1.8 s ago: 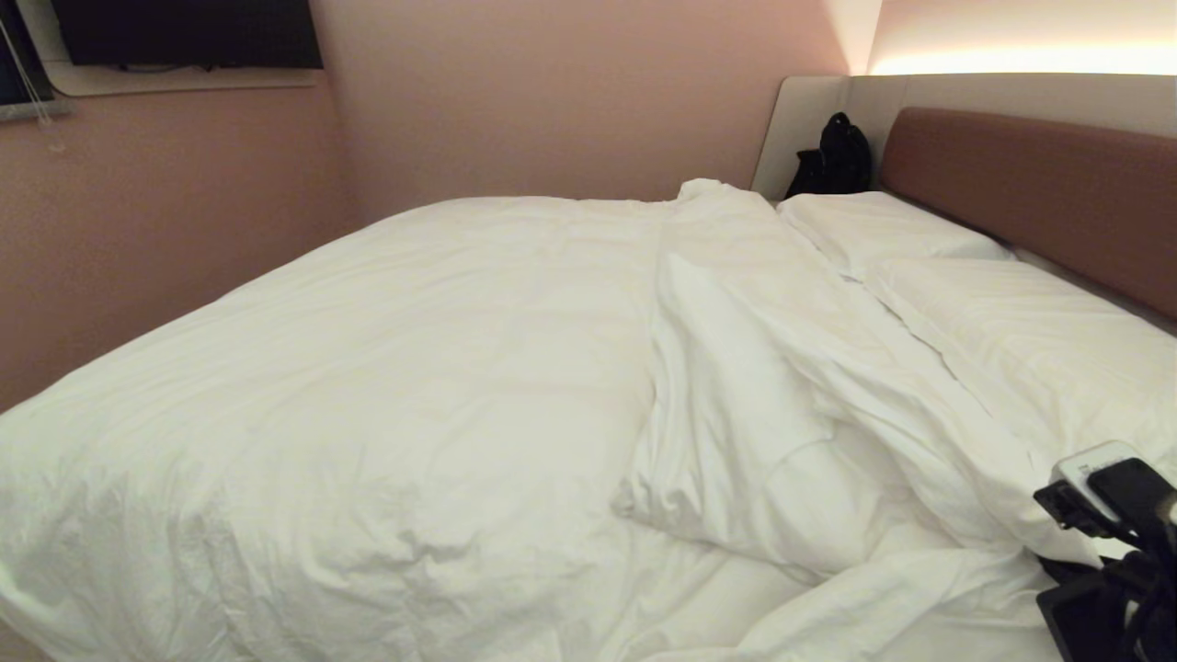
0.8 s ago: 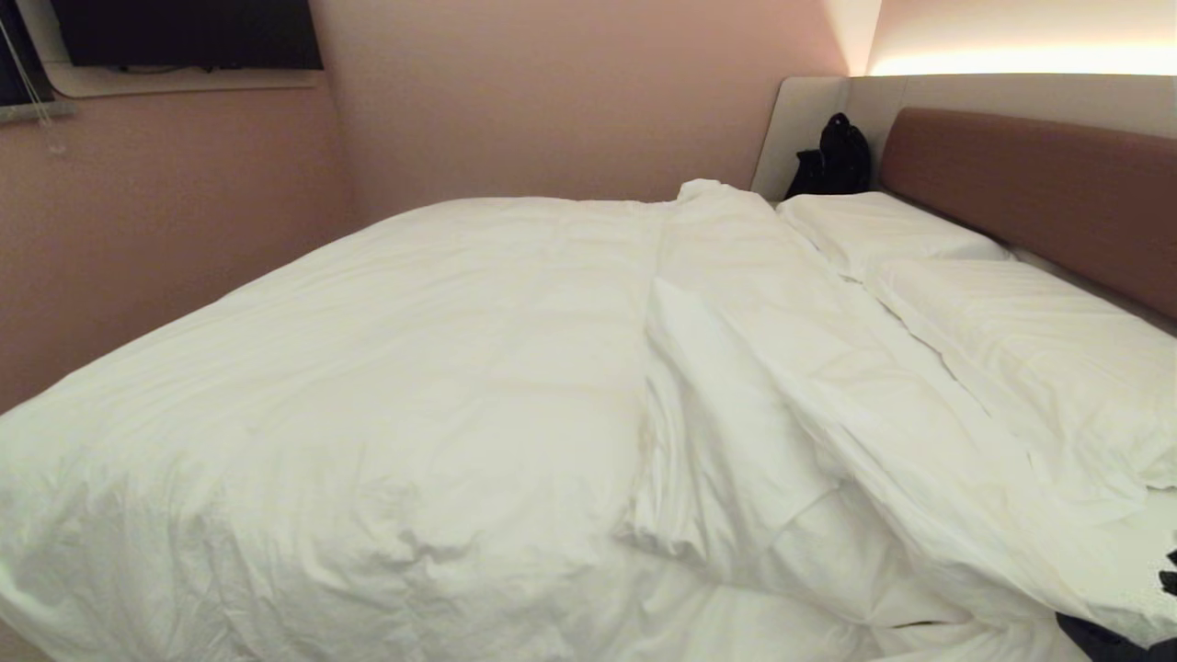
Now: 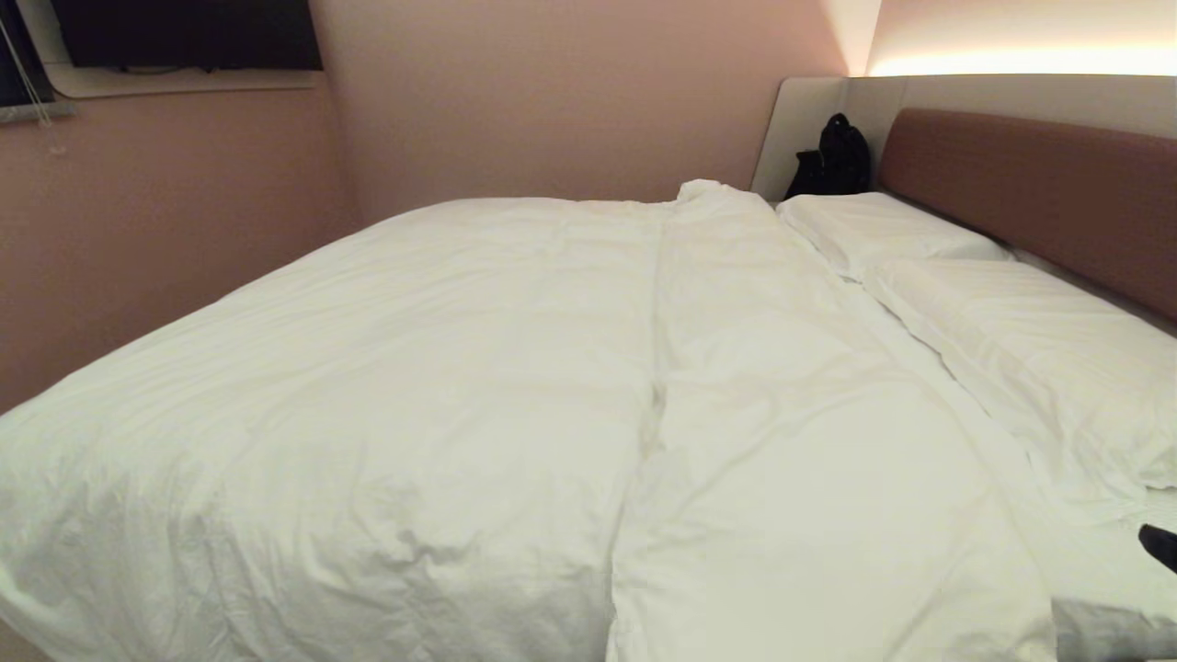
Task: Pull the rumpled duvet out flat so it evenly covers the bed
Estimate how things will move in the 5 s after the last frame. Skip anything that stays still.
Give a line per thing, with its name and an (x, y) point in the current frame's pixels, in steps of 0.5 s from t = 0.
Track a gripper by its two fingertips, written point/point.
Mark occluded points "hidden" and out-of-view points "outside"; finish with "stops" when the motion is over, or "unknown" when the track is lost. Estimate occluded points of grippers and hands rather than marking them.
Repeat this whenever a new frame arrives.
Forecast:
robot's right gripper: (1130, 531)/outside (1150, 483)/(1150, 483) (1041, 454)/(1042, 454) (1046, 484)/(1047, 484) (1068, 545)/(1069, 545) (1047, 568)/(1048, 568) (1035, 580)/(1035, 580) (1023, 584)/(1044, 577) (1008, 575)/(1042, 564) (977, 574)/(1012, 559) (982, 579)/(1005, 570)

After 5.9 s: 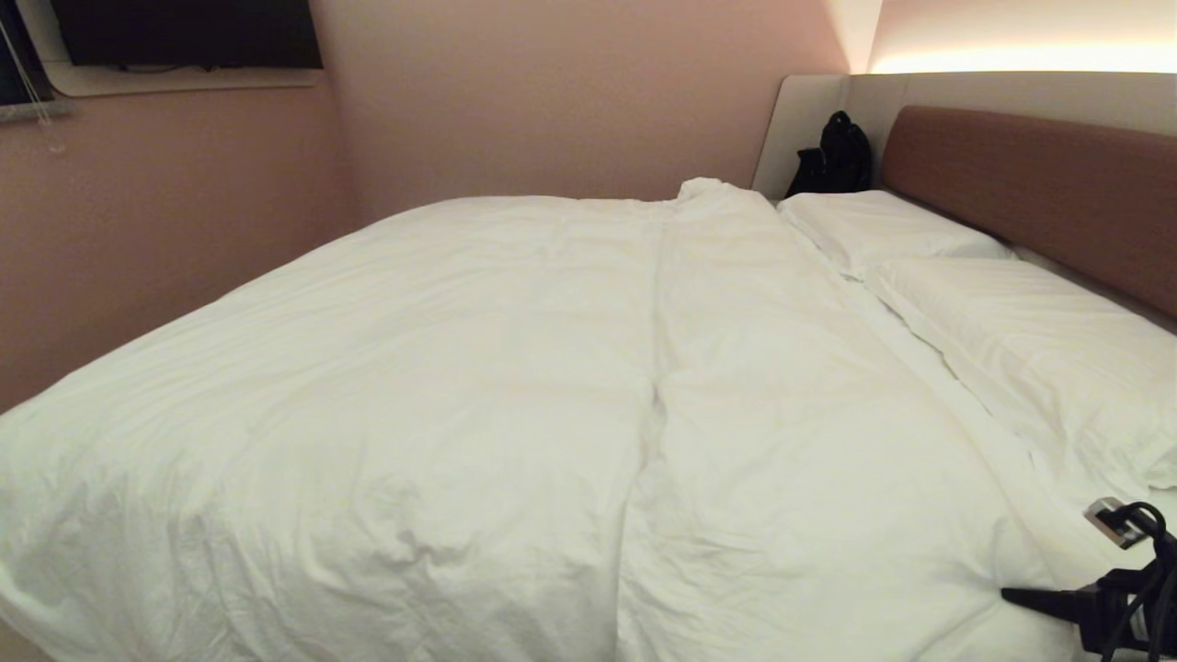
robot's right gripper: (1001, 602)/(1002, 602) (1020, 632)/(1020, 632) (1026, 646)/(1027, 646) (1030, 651)/(1031, 651) (1023, 649)/(1040, 646) (1027, 627)/(1068, 613) (1048, 542)/(1105, 515) (1021, 458)/(1080, 446) (981, 421)/(1042, 431) (1019, 416)/(1019, 416) (1097, 432)/(1098, 432)

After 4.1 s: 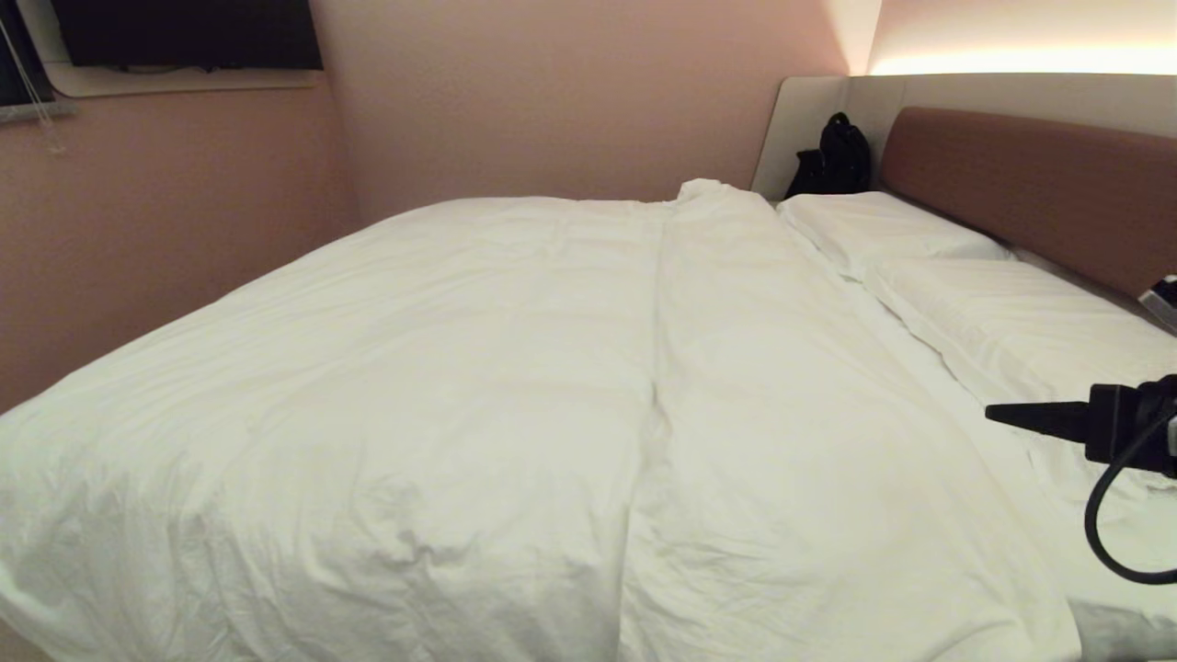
robot's right gripper: (985, 416)/(1036, 426) (1025, 419)/(1025, 419) (1133, 436)/(1133, 436) outside outside outside outside outside outside outside outside

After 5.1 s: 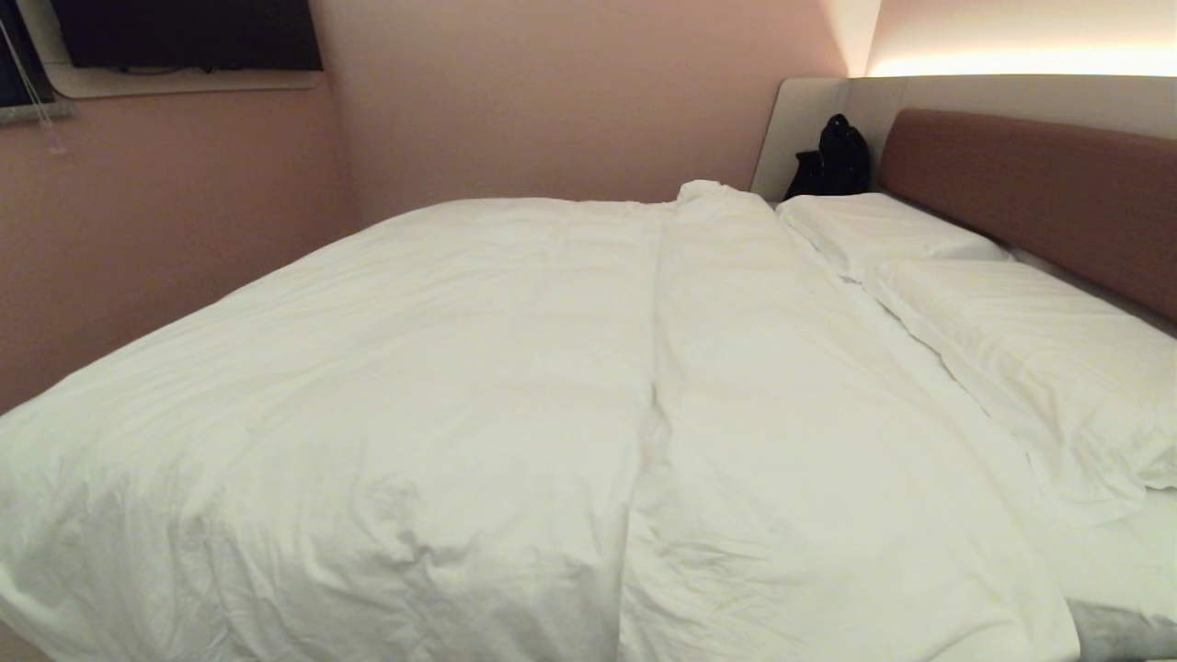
white duvet: (537, 454) (537, 454) (537, 454) (537, 454) (537, 453) (537, 445) (537, 441) (537, 440) (537, 440) (538, 440) (558, 440)

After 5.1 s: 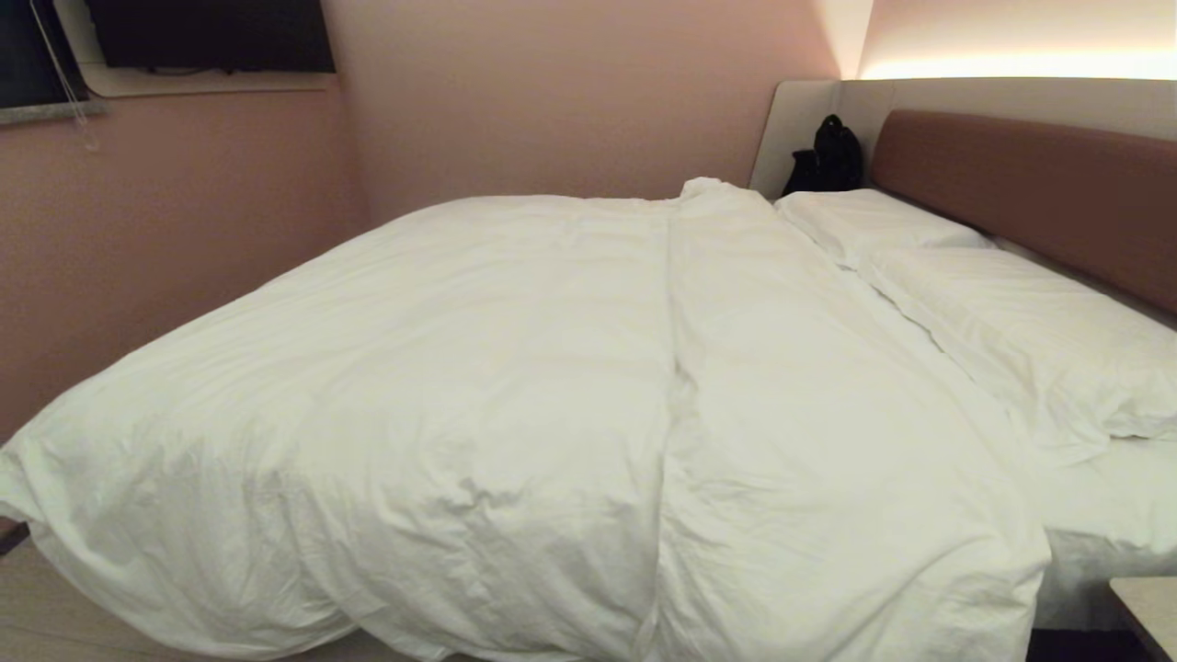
white duvet: (563, 440) (623, 440) (677, 440) (720, 436) (753, 433) (784, 428) (811, 423) (838, 419) (859, 416) (861, 415) (872, 412)

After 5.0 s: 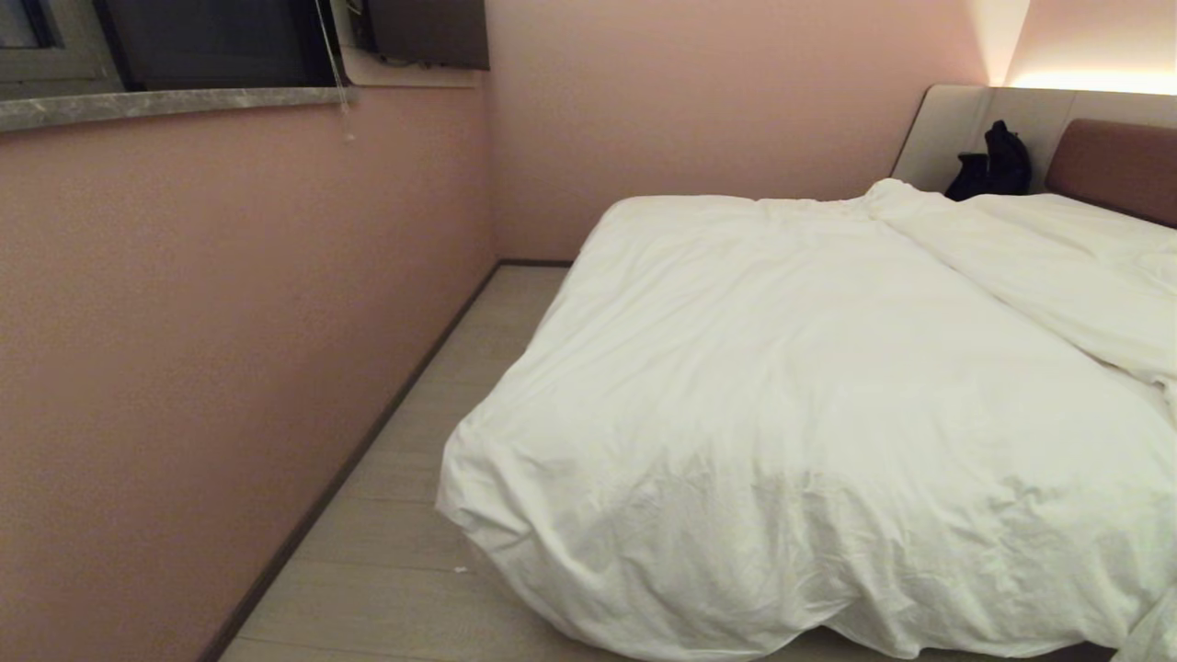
white duvet: (872, 412) (893, 410) (909, 410) (910, 408) (908, 400) (906, 393) (900, 379) (896, 368) stops

